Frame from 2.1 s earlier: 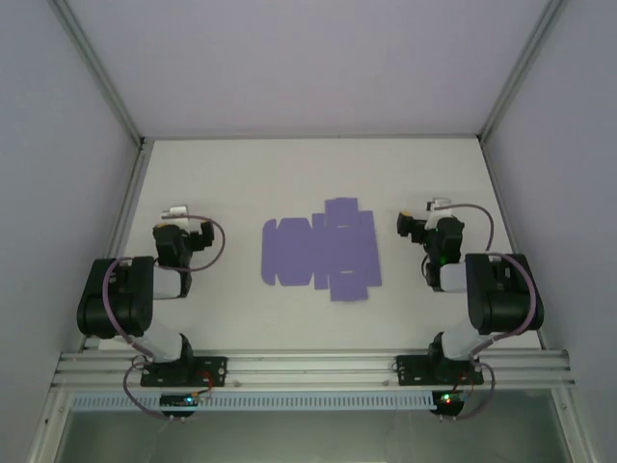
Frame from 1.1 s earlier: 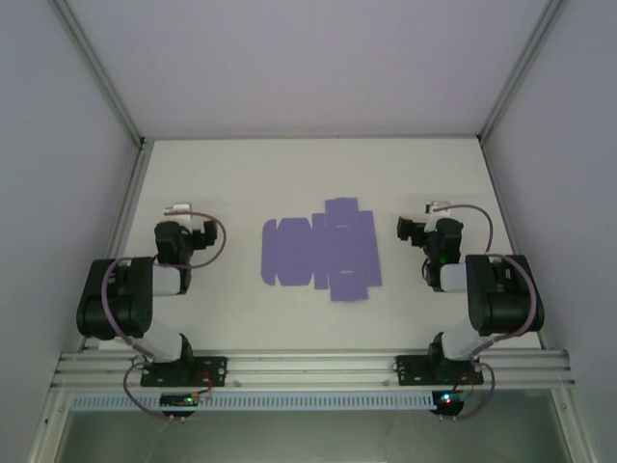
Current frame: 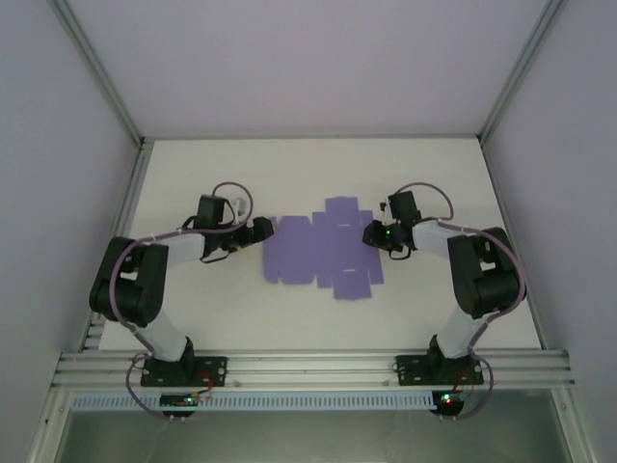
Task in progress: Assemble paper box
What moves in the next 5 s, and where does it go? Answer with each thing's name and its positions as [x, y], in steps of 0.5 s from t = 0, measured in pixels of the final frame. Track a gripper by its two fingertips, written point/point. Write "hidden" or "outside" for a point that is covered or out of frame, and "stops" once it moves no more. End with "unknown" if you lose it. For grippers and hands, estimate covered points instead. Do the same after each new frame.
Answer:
purple cardboard box blank: [325, 249] [325, 242] [322, 224] [318, 205] [311, 202] [304, 227] [302, 248] [304, 249] [304, 249] [302, 245] [300, 241]
robot's left gripper: [253, 237]/[274, 229] [279, 227]/[284, 224] [280, 208]/[280, 208] [267, 187]/[268, 187] [260, 191]/[260, 191] [209, 223]/[234, 207] [231, 211]/[253, 197] [265, 194]/[282, 179] [272, 196]/[279, 190] [282, 198]/[284, 197] [300, 211]/[303, 209]
robot's right gripper: [364, 235]/[371, 237] [363, 233]/[370, 235] [365, 214]/[385, 219] [374, 202]/[381, 205] [370, 197]/[370, 197] [344, 213]/[344, 213] [327, 206]/[328, 206] [322, 208]/[322, 208] [323, 208]/[323, 207] [330, 204]/[330, 204] [325, 199]/[325, 199]

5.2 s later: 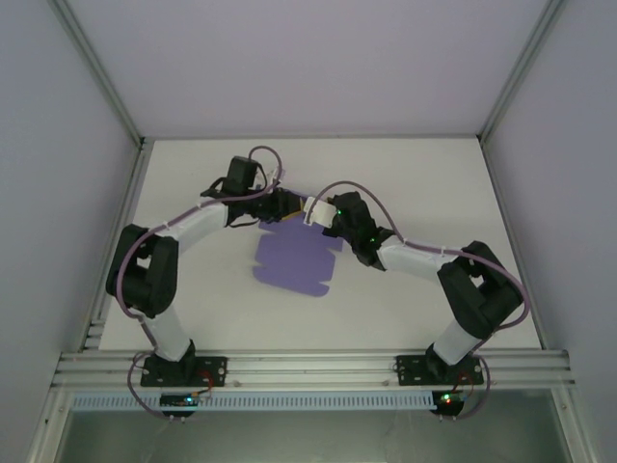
purple cardboard box blank: [300, 240] [300, 240] [300, 240] [300, 240] [300, 238] [301, 234] [303, 230] [307, 228] [304, 232] [312, 234] [305, 232]
robot's left gripper: [302, 209]/[306, 207] [261, 188]/[270, 185] [282, 199]/[284, 198] [297, 197]/[301, 195] [243, 214]/[267, 205] [239, 228]/[259, 219] [257, 219]/[269, 213] [247, 229]/[261, 223] [251, 213]/[263, 211] [271, 210]/[278, 211] [259, 219]/[269, 217]
robot's right gripper: [324, 200]/[324, 199] [326, 200]/[326, 199] [325, 200]/[326, 200] [324, 200]/[324, 200] [329, 200]/[329, 200] [330, 197]/[330, 197] [333, 194]/[334, 193] [346, 193]/[346, 193] [346, 202]/[346, 202] stops

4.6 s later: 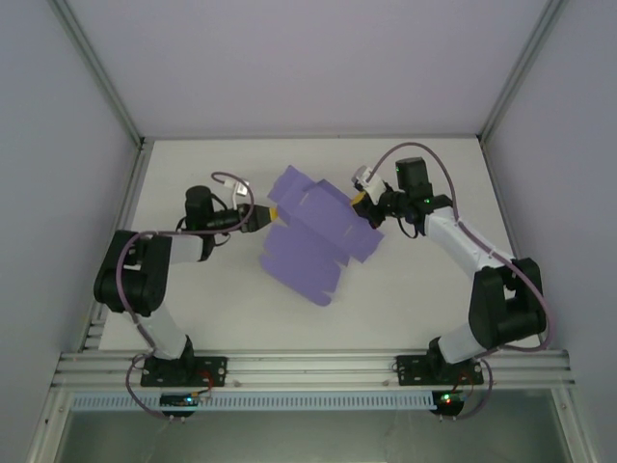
purple cardboard box blank: [315, 234] [303, 231] [303, 233] [311, 237] [304, 237] [297, 236] [296, 237] [295, 238] [293, 247] [309, 254] [313, 255]
robot's left gripper: [275, 209]/[281, 210] [256, 218]/[266, 217] [272, 209]/[275, 209] [288, 222]/[289, 224] [255, 208]/[285, 223] [230, 215]/[257, 213] [263, 220]/[277, 219] [276, 216]/[277, 215] [275, 222]/[275, 221] [246, 235]/[269, 221] [230, 203]/[259, 202]
robot's right gripper: [350, 200]/[350, 200] [347, 201]/[347, 201] [346, 200]/[347, 200] [348, 196]/[348, 196] [338, 200]/[338, 200] [337, 200]/[338, 200] [336, 201]/[336, 200] [330, 203]/[330, 203] [313, 222]/[313, 221] [317, 217]/[317, 216] [316, 216]/[316, 215]

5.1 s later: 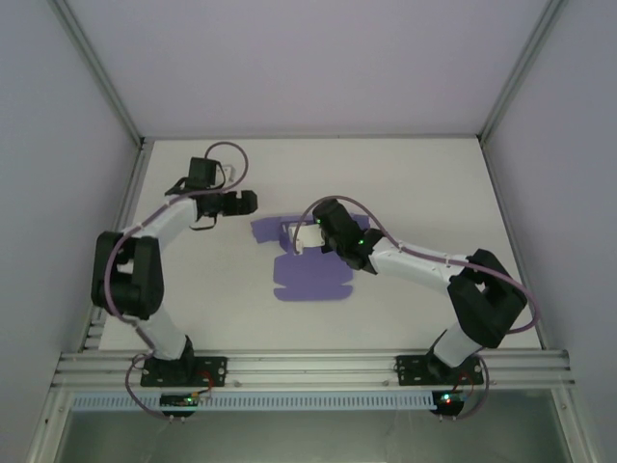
purple cardboard box blank: [312, 255] [315, 255] [315, 258] [313, 260] [311, 265] [310, 267] [309, 267] [308, 267] [309, 268] [311, 273] [312, 280]
robot's left gripper: [226, 203]/[254, 201] [252, 229]/[267, 230] [273, 238]/[285, 242] [280, 233]/[294, 240] [282, 235]/[295, 243] [287, 227]/[299, 234] [277, 231]/[296, 240] [254, 230]/[283, 243] [236, 228]/[259, 226] [268, 243]/[283, 248] [264, 239]/[281, 244]
robot's right gripper: [316, 215]/[316, 215] [319, 215]/[319, 215] [322, 217]/[322, 217] [322, 223]/[322, 223] [320, 235]/[320, 235] [317, 236]/[317, 236] [317, 236]/[317, 236] [317, 233]/[317, 232] [317, 233]/[317, 232] [320, 236]/[320, 236] [323, 236]/[323, 235]

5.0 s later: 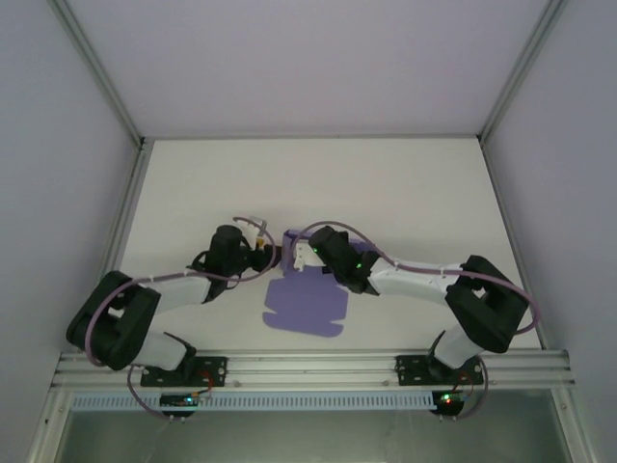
purple cardboard box blank: [312, 280] [315, 252] [315, 250] [314, 249] [311, 247] [313, 243] [313, 243] [313, 243] [314, 241] [311, 234] [308, 232]
robot's left gripper: [265, 239]/[281, 244] [264, 234]/[279, 239] [276, 225]/[290, 231] [285, 222]/[295, 227] [291, 214]/[293, 214] [293, 211]/[295, 211] [279, 217]/[291, 220] [285, 212]/[295, 214] [296, 208]/[296, 208] [284, 209]/[285, 209] [284, 204]/[285, 204]
robot's right gripper: [323, 236]/[323, 236] [321, 214]/[321, 213] [321, 216]/[321, 216] [320, 219]/[320, 219] [321, 216]/[321, 216] [323, 214]/[323, 214] [323, 215]/[323, 215] [323, 215]/[323, 215] [324, 214]/[324, 213] [330, 222]/[352, 192] [354, 179]/[389, 164]

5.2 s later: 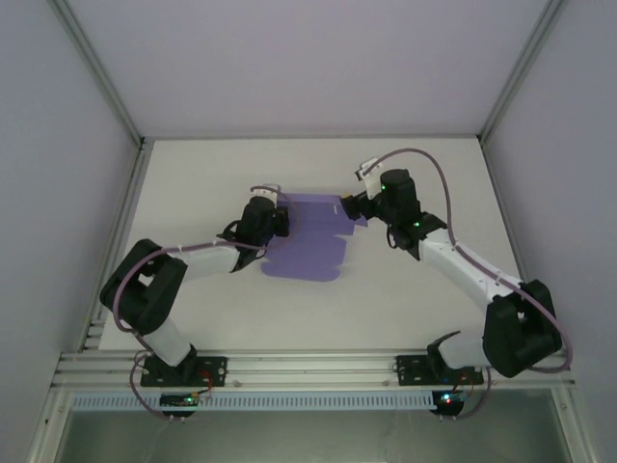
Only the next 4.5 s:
robot's right gripper: [346, 191]/[378, 175] [328, 192]/[359, 177] [332, 193]/[366, 181] [364, 225]/[397, 219] [353, 210]/[385, 204] [342, 211]/[374, 201] [350, 216]/[380, 202] [345, 217]/[375, 202] [334, 210]/[364, 197] [343, 209]/[374, 194]

